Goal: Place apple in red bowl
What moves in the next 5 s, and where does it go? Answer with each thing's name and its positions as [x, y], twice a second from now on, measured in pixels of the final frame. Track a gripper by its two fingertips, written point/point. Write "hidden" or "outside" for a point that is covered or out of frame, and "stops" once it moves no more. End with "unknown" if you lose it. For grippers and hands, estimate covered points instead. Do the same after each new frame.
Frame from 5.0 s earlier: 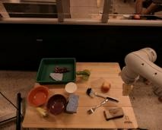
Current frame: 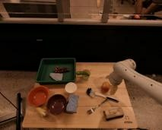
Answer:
red-yellow apple: [106, 87] [106, 87] [106, 87] [106, 87] [106, 87] [106, 87] [106, 87] [106, 87] [106, 87] [106, 84] [106, 81]
robot's right gripper: [113, 95]/[108, 80] [113, 95]/[108, 80] [113, 96]/[108, 81] [113, 97]/[108, 82] [114, 97]/[109, 83] [114, 96]/[110, 81] [112, 95]/[109, 80] [109, 92]/[108, 82] [109, 88]/[109, 86] [109, 86]/[109, 85] [109, 82]/[109, 81]

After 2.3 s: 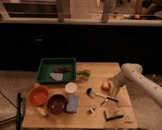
red-yellow apple: [106, 87] [106, 87] [106, 87] [106, 87] [106, 85] [106, 82] [104, 81] [99, 81] [95, 82] [91, 82] [86, 82]
robot's right gripper: [114, 97]/[110, 82] [112, 95]/[110, 80] [110, 93]/[108, 80] [109, 89]/[108, 85] [109, 87]/[109, 86] [109, 84]/[109, 83] [109, 80]/[109, 79] [107, 78]/[107, 77] [102, 80]/[101, 79] [96, 81]/[96, 80] [89, 82]/[89, 81]

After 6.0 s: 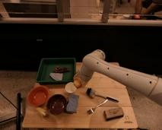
red-yellow apple: [78, 83] [72, 82] [66, 82] [60, 81] [56, 82] [53, 84] [51, 86] [48, 88] [46, 90] [44, 91] [41, 91]
robot's right gripper: [80, 84]/[80, 83] [79, 78]/[78, 78] [66, 74]/[65, 74] [61, 77]/[60, 76] [56, 82]/[55, 81] [54, 85]/[53, 84] [53, 87]/[52, 87] [50, 89]/[49, 88] [48, 90]/[47, 90] [47, 92]/[46, 91] [43, 91]/[42, 91]

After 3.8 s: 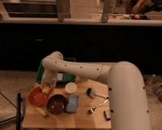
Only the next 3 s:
red-yellow apple: [46, 90] [45, 91] [43, 91] [39, 91] [37, 91] stops
robot's right gripper: [49, 90]/[48, 89] [47, 91]/[46, 91] [45, 91]/[44, 91] [41, 92]/[40, 92] [39, 91]/[36, 91] [44, 91]/[30, 91] [47, 90]/[28, 91]

